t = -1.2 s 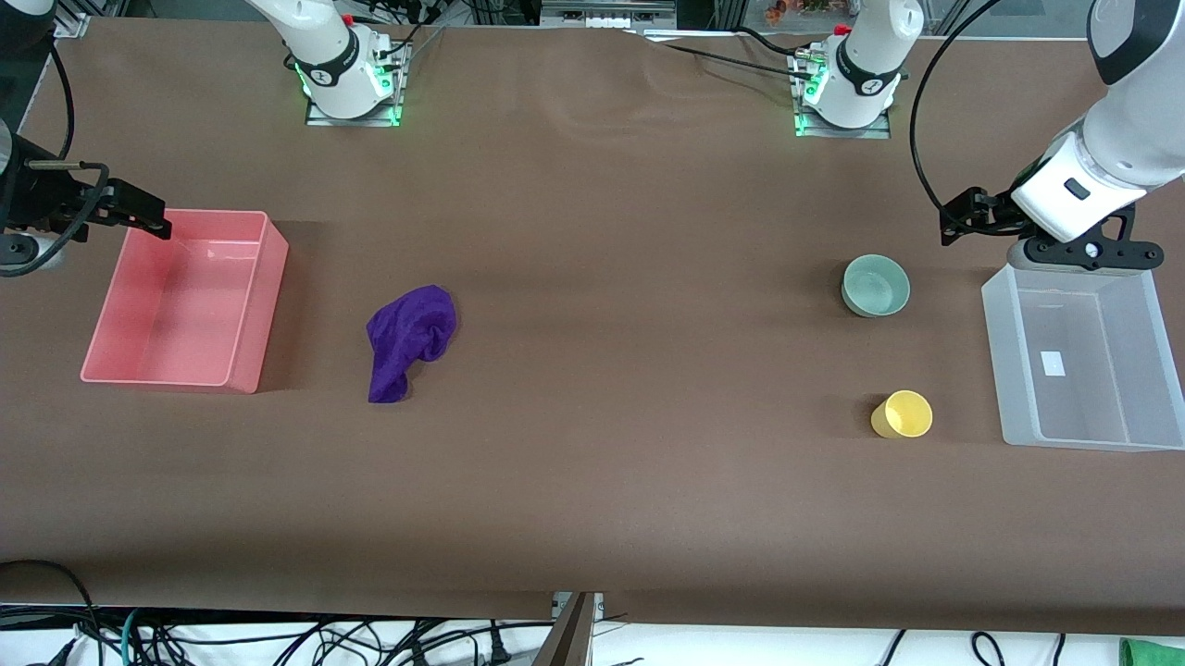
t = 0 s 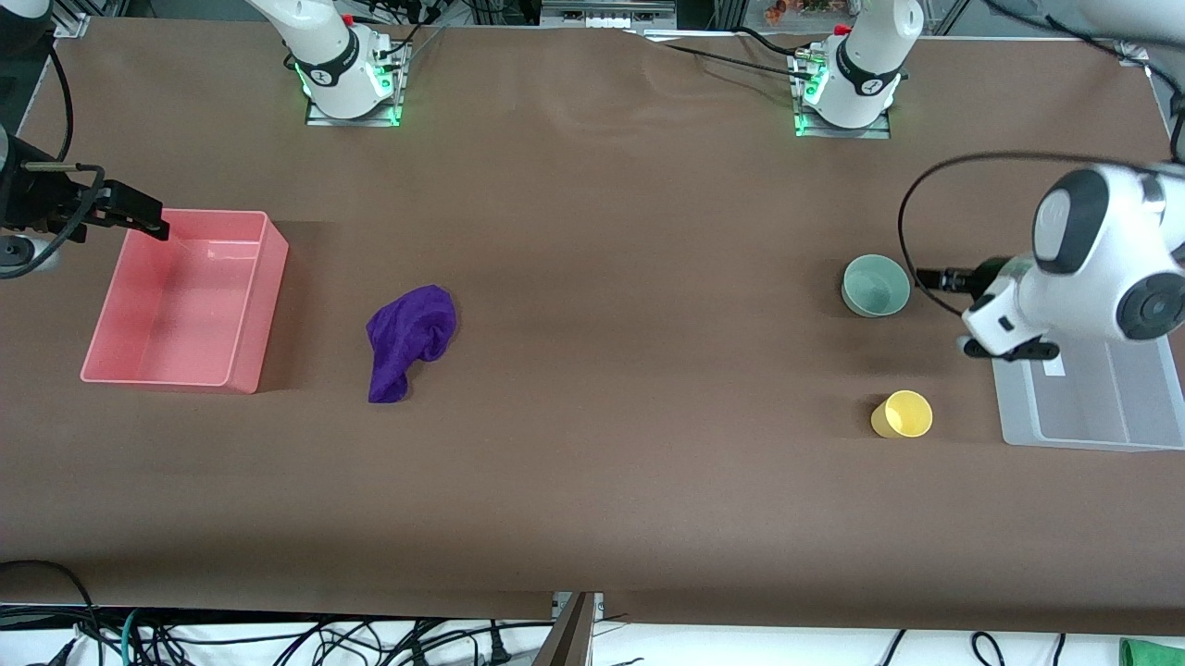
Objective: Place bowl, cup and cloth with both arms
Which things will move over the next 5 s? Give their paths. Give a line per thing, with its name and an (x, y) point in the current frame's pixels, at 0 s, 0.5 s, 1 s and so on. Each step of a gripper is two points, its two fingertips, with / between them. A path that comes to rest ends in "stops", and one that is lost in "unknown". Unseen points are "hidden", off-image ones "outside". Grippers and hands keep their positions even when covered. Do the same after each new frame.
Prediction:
purple cloth: (409, 339) (409, 339) (409, 339) (410, 339) (412, 339) (348, 330) (266, 318) (186, 306) (184, 288) (206, 291) (215, 296)
green bowl: (876, 285) (875, 285) (873, 285) (887, 284) (925, 283) (968, 303) (1011, 329) (1054, 353) (1054, 353) hidden hidden
yellow cup: (902, 414) (902, 414) (902, 414) (902, 414) (902, 414) (902, 414) (902, 414) (902, 414) (902, 414) (902, 414) (956, 384)
robot's left gripper: (920, 274)/(976, 276) (886, 299)/(932, 314) (880, 294)/(907, 312) (892, 304)/(893, 305) (930, 305)/(931, 306) (1091, 309)/(1093, 310) (1085, 359)/(1087, 360) (1096, 361)/(1129, 382) (996, 374)/(1051, 405) (913, 408)/(946, 424) (925, 419)/(928, 420)
robot's right gripper: (87, 236)/(163, 233) (179, 284)/(243, 279) (309, 352)/(363, 348) (373, 352)/(422, 348) (395, 357)/(419, 355) (385, 359)/(388, 359) (223, 340)/(226, 339) (165, 306)/(168, 306) (163, 282)/(166, 282) (144, 288)/(171, 286) (103, 296)/(166, 282)

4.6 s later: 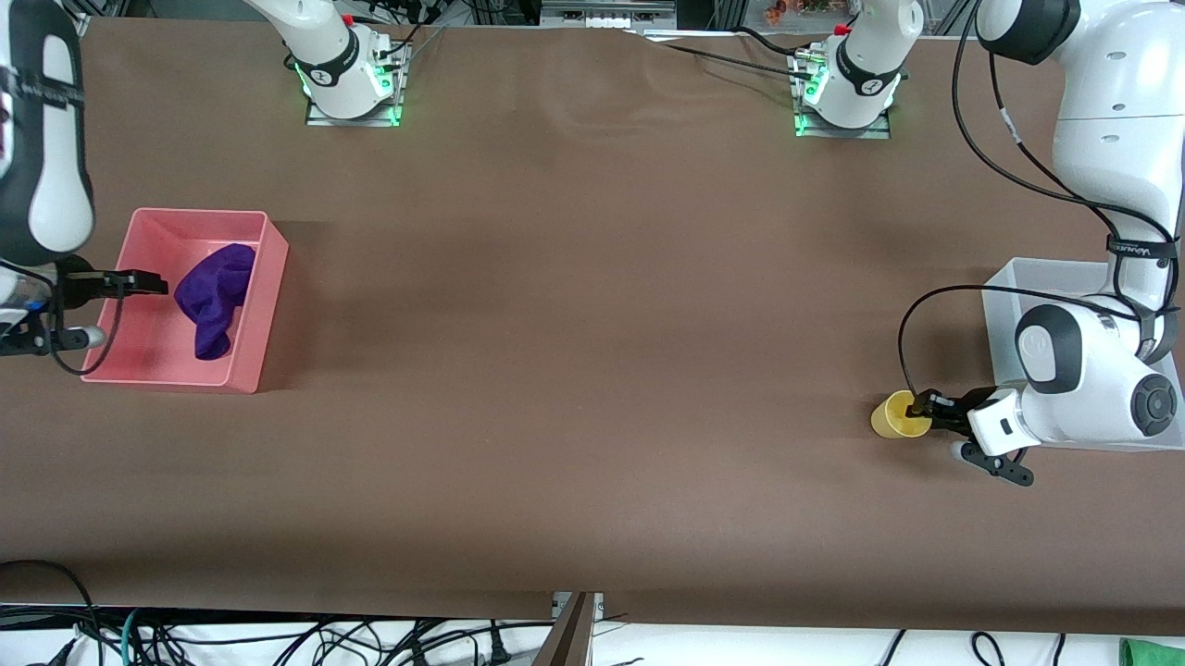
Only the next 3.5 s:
yellow cup: (902, 414) (978, 372) (1055, 329) (1066, 336) (1058, 347) stops
robot's left gripper: (909, 410)/(932, 421) (934, 416)/(936, 417) (1070, 342)/(1073, 343) (1085, 350)/(1088, 351) (1081, 340)/(1102, 353) (1029, 337)/(1090, 375) (937, 290)/(1002, 317) (931, 278)/(1002, 292)
robot's right gripper: (122, 292)/(163, 288) (113, 288)/(177, 272) (44, 266)/(124, 250) (44, 259)/(124, 245) (58, 246)/(136, 240) (68, 247)/(144, 243) stops

